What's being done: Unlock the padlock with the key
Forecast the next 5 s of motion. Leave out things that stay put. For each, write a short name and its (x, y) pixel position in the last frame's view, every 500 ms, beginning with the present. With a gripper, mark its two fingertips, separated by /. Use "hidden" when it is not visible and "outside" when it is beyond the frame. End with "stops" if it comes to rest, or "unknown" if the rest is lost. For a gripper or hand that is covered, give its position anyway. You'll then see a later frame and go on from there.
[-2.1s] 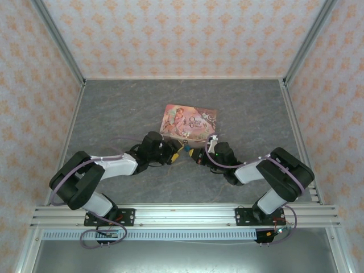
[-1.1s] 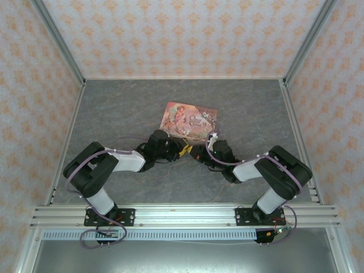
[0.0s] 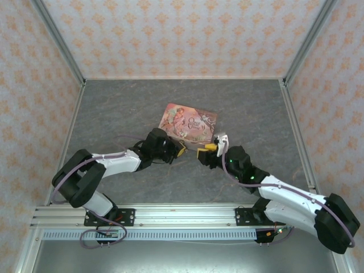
small metal key: (188, 150) (188, 153) (189, 151) hidden hidden hidden hidden hidden (187, 151) (189, 150) (181, 147)
robot's left gripper: (184, 149)/(184, 148) (183, 151)/(183, 151) (185, 150)/(185, 150) (185, 151)/(186, 151) (185, 151)/(185, 151) (186, 149)/(186, 149) (184, 149)/(184, 149) (184, 152)/(187, 147) (168, 152)/(175, 141) (148, 143)/(160, 130) (150, 128)/(164, 119)
robot's right gripper: (199, 149)/(206, 146) (196, 164)/(202, 156) (194, 159)/(199, 150) (188, 155)/(192, 149) (188, 152)/(189, 151) (189, 150)/(189, 150) (187, 149)/(187, 149) (187, 151)/(187, 151) (187, 152)/(187, 152) (190, 150)/(190, 150) (191, 147)/(197, 150)

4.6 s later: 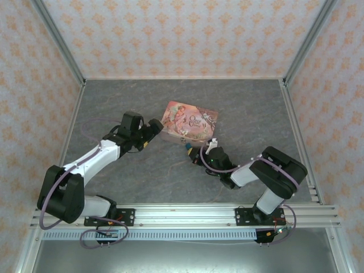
pink illustrated box: (189, 124) (189, 124) (187, 122) (179, 123) (175, 124) stops
small metal key: (190, 150) (179, 146) (179, 146) (180, 147) (180, 148) (180, 148) (181, 149) (181, 150) (181, 150) (183, 149) (184, 147)
robot's left gripper: (148, 140)/(161, 127) (151, 128)/(166, 119) (154, 132)/(166, 126) (152, 144)/(163, 137) stops
robot's right gripper: (190, 150)/(191, 150) (191, 146)/(198, 149) (194, 136)/(201, 139) (194, 134)/(202, 135) (186, 141)/(193, 141) (181, 139)/(188, 139) (180, 141)/(185, 140) (182, 142)/(185, 142) (184, 142)/(185, 142) (186, 141)/(186, 141) (187, 140)/(187, 140)

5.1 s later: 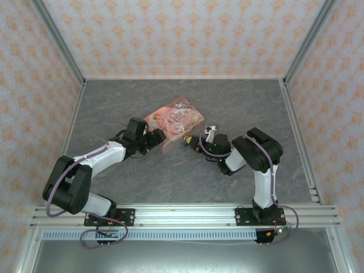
small blue padlock: (185, 142) (187, 140) (192, 138) (197, 136) (204, 152) (211, 173) (210, 176) stops
small metal key: (184, 147) (185, 144) (190, 142) (196, 140) (203, 157) (211, 179) (209, 181) stops
robot's left gripper: (152, 146)/(163, 138) (152, 147)/(164, 138) (149, 150)/(161, 141) (141, 151)/(156, 142) (131, 146)/(148, 137) (130, 149)/(147, 140) (130, 150)/(148, 141) (130, 151)/(148, 142) (121, 137)/(141, 131) (112, 128)/(134, 127) (112, 127)/(134, 127)
robot's right gripper: (188, 139)/(188, 139) (189, 137)/(189, 137) (196, 134)/(196, 134) (201, 133)/(201, 133) (208, 139)/(208, 139) (213, 169)/(213, 169) (210, 171)/(210, 171) (207, 170)/(211, 170) (219, 141)/(233, 142) (244, 132)/(265, 136) (246, 130)/(266, 134)

